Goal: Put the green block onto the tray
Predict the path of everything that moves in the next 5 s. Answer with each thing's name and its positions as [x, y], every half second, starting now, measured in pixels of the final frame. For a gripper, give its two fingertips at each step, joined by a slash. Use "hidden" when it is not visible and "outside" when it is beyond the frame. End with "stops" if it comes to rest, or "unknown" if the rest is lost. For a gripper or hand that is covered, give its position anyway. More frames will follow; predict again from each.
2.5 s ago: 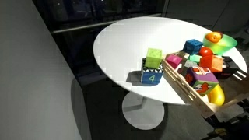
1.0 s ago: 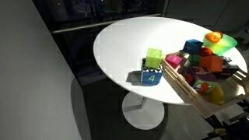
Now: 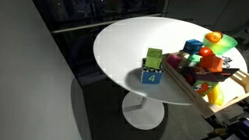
gripper: outside [233, 12]/[244, 20] [229, 16]/[241, 25] [226, 17]/[238, 27] [205, 25]/[214, 38] [186, 34]/[194, 50] [175, 41]/[180, 57] [166, 44]/[169, 60] [162, 44]/[164, 60] [158, 49]/[158, 64] [155, 54]/[155, 62]

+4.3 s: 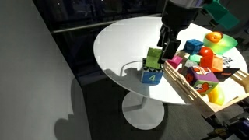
lime green block: [154, 58] [153, 59] [157, 56] [162, 52] [180, 47] [202, 46] [224, 51] [238, 58] [239, 70] [240, 82] [240, 82]
gripper: [160, 47]/[161, 62] [156, 53]/[156, 63] [156, 53]/[156, 62] [163, 48]/[164, 56] [181, 42]/[182, 50] [205, 40]/[208, 49] [226, 46]/[232, 55] [241, 52]/outside [240, 58]/outside [239, 53]/outside [244, 48]/outside

